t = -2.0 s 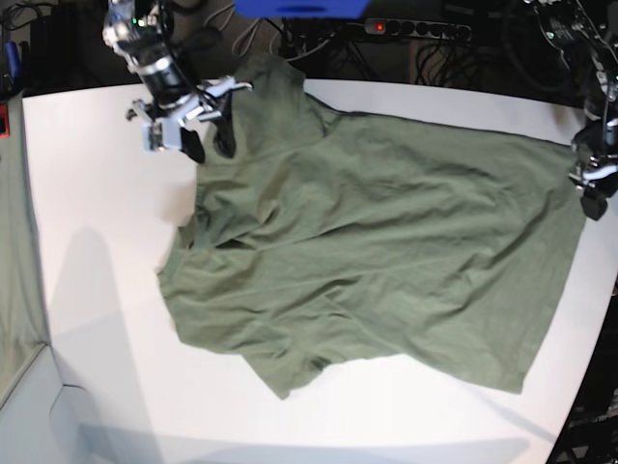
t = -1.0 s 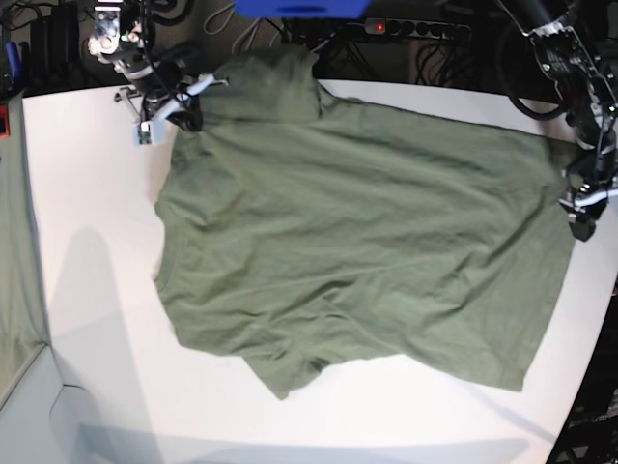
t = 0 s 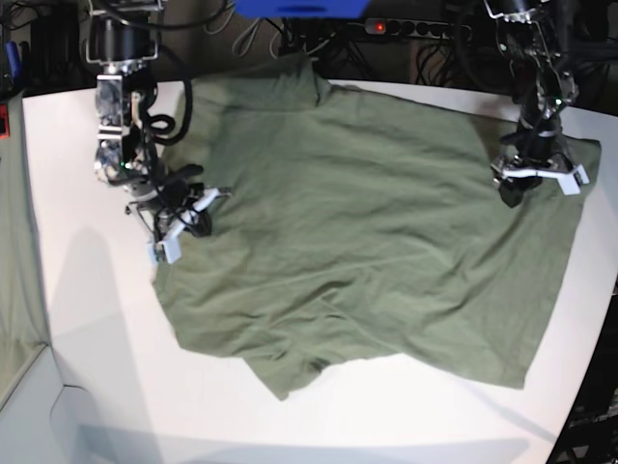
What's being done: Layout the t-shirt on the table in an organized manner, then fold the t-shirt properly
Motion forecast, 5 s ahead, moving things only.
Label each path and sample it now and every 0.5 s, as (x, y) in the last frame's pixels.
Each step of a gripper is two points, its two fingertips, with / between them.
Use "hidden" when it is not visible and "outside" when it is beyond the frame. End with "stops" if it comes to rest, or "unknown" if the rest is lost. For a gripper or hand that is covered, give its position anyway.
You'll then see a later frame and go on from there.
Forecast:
green t-shirt: (363, 226) (341, 222) (323, 218) (322, 216) (322, 212) (320, 208) (318, 206) (316, 203) (312, 200) (307, 198) (307, 198)
robot's left gripper: (528, 186)/(511, 201) (517, 155)/(498, 169) (544, 258)/(524, 272) (525, 233)/(508, 247) (541, 198)/(524, 212) (536, 180)/(518, 193) (507, 160)/(488, 174) (516, 230)/(496, 244) (517, 185)/(497, 198) (516, 156)/(495, 168) (520, 234)/(500, 249)
robot's right gripper: (204, 233)/(204, 233) (149, 221)/(148, 221) (151, 291)/(150, 291) (194, 352)/(193, 352) (179, 324)/(178, 324) (115, 304)/(115, 304) (119, 284)/(119, 284) (143, 299)/(143, 298) (141, 329)/(140, 329) (206, 334)/(206, 333) (210, 348)/(210, 348)

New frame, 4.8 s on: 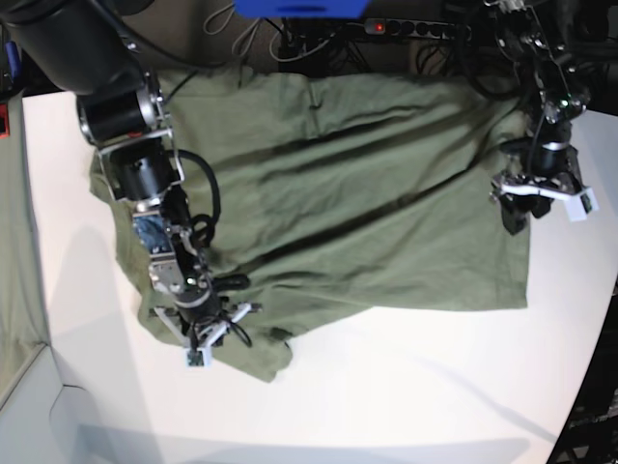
green t-shirt: (306, 198) (308, 197) (308, 195) (305, 192) (305, 189) (302, 189) (298, 188) (295, 187) (292, 185) stops
robot's left gripper: (534, 223)/(512, 236) (524, 220)/(506, 235) (521, 188)/(504, 201) (466, 158)/(442, 165) (509, 183)/(483, 190) (484, 215)/(463, 226) (492, 186)/(472, 196) (494, 182)/(473, 192) (493, 180)/(473, 189) (493, 177)/(473, 186) (494, 174)/(473, 184)
robot's right gripper: (219, 346)/(218, 346) (186, 332)/(185, 332) (127, 312)/(127, 312) (133, 302)/(133, 302) (137, 307)/(136, 306) (169, 334)/(168, 334) (244, 339)/(227, 340) (255, 322)/(231, 324) (184, 321)/(157, 319) (195, 321)/(167, 319) (279, 313)/(250, 315)

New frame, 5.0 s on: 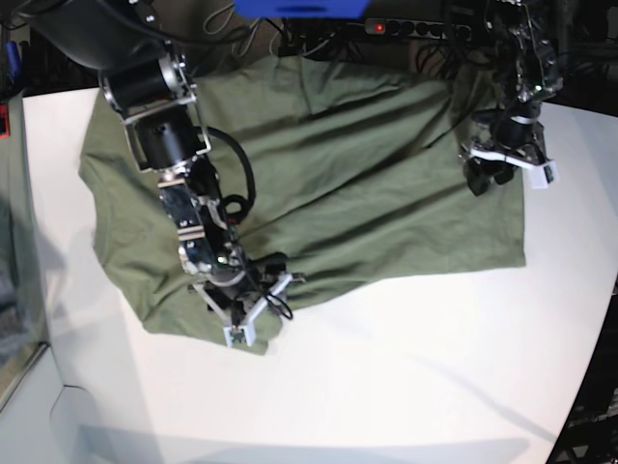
green t-shirt: (289, 184) (284, 183) (278, 181) (270, 181) (270, 183) (271, 183) (281, 190) (298, 201) (305, 205) (310, 207) (313, 216)
robot's left gripper: (494, 174)/(473, 184) (493, 174)/(473, 184) (491, 175)/(469, 185) (481, 160)/(455, 166) (500, 210)/(478, 221) (481, 237)/(459, 248) (477, 266)/(456, 276) (516, 291)/(496, 302) (520, 309)/(497, 318) (514, 213)/(493, 224) (508, 279)/(487, 289)
robot's right gripper: (279, 313)/(250, 315) (242, 328)/(215, 328) (209, 338)/(181, 336) (208, 338)/(180, 336) (206, 335)/(179, 333) (207, 336)/(179, 333) (209, 343)/(181, 340) (194, 343)/(164, 343) (184, 295)/(155, 296) (173, 294)/(145, 293) (162, 319)/(136, 318)

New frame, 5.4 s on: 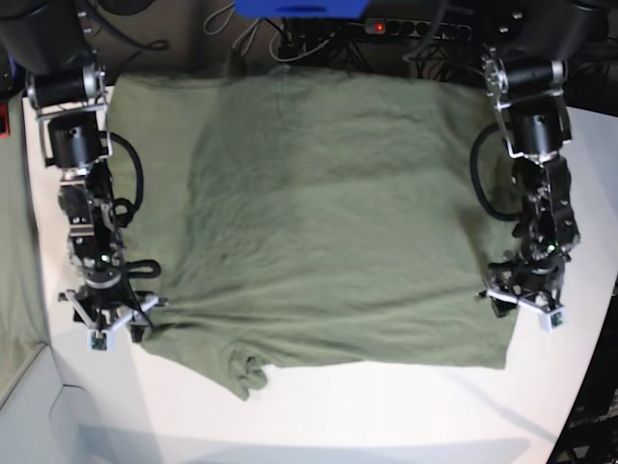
green t-shirt: (312, 220) (312, 220) (311, 232) (307, 236) (303, 239) stops
robot's left gripper: (519, 304)/(495, 314) (516, 210)/(493, 219) (520, 243)/(500, 255) (515, 251)/(494, 262) (535, 195)/(514, 207) (551, 169)/(529, 179) (546, 158)/(524, 167) (529, 160)/(526, 161) (526, 168)/(524, 169) stops
robot's right gripper: (138, 346)/(110, 344) (161, 257)/(134, 252) (146, 290)/(120, 283) (130, 303)/(105, 296) (143, 287)/(114, 284) (176, 191)/(145, 190) (176, 176)/(144, 177) (179, 151)/(147, 153) (175, 120)/(140, 122) (156, 115)/(118, 112) (154, 105)/(116, 102)

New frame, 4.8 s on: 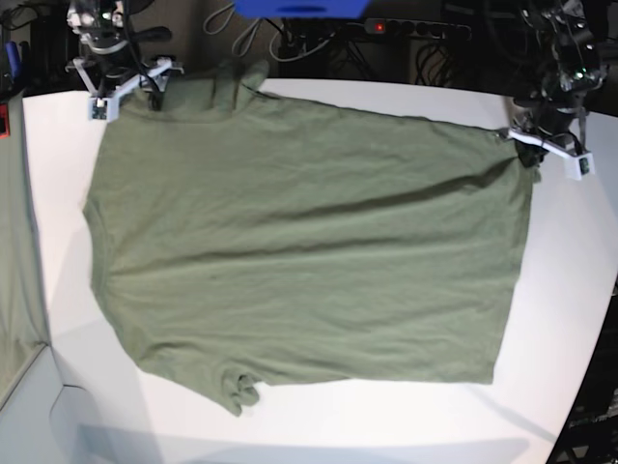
green t-shirt: (301, 242) (301, 240) (298, 235) (296, 252) (294, 269) (294, 279) stops
robot's left gripper: (526, 167)/(524, 167) (526, 167)/(524, 167) (520, 168)/(518, 169) (536, 178)/(534, 179) (534, 213)/(532, 214) (530, 241)/(528, 243) (519, 251)/(517, 252) (510, 253)/(508, 254) (521, 248)/(496, 264) (528, 220)/(500, 235) (523, 219)/(497, 235)
robot's right gripper: (157, 109)/(119, 106) (149, 111)/(118, 108) (135, 115)/(133, 115) (127, 159)/(124, 159) (121, 216)/(119, 216) (121, 243)/(119, 243) (123, 264)/(120, 264) (136, 259)/(134, 259) (159, 259)/(141, 259) (160, 240)/(120, 240) (113, 243)/(73, 238)

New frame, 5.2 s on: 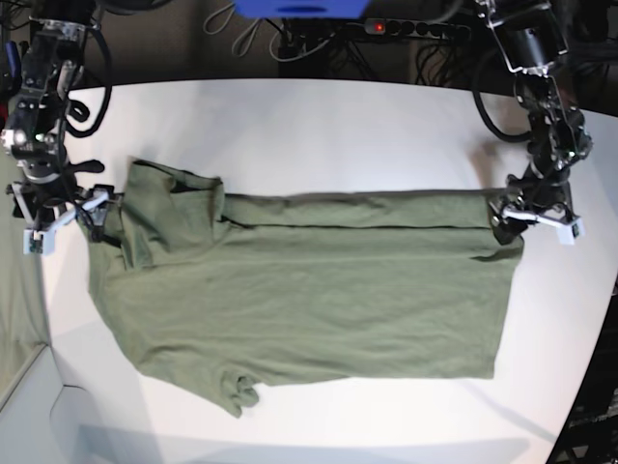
green t-shirt: (295, 283) (295, 283) (295, 283) (295, 283) (295, 283) (292, 272) (292, 273) (292, 272) (314, 278) (311, 258) (311, 222)
robot's left gripper: (524, 222)/(499, 238) (510, 225)/(509, 226) (510, 224)/(509, 225) (510, 225)/(509, 225) (510, 225)/(509, 225) (510, 211)/(509, 212) (526, 224)/(525, 225) (538, 239)/(537, 239) (538, 275)/(537, 276) (549, 231)/(548, 232) (551, 164)/(549, 165)
robot's right gripper: (98, 241)/(58, 235) (104, 216)/(67, 208) (93, 221)/(59, 209) (94, 219)/(60, 206) (92, 219)/(73, 211) (84, 203)/(81, 202) (65, 229)/(61, 228) (65, 231)/(61, 230) (105, 274)/(101, 275) (107, 204)/(103, 206) (85, 169)/(81, 171)

